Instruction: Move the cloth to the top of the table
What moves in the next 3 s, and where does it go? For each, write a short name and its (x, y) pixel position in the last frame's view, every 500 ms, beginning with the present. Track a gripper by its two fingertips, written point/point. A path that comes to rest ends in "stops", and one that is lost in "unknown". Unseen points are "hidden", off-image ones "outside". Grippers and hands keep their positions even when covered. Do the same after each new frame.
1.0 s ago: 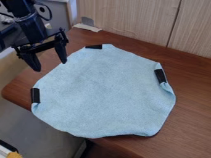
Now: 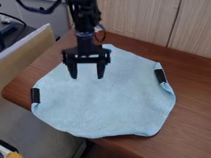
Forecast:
light blue cloth with black tabs: (105, 93) (105, 93) (105, 92) (108, 83) (108, 77) (107, 77) (107, 78)
black robot gripper: (75, 79)/(100, 79) (77, 86)/(100, 85) (79, 87)/(101, 87) (84, 75)/(104, 75) (87, 65)/(106, 65) (82, 60)/(102, 59) (78, 56)/(100, 55)

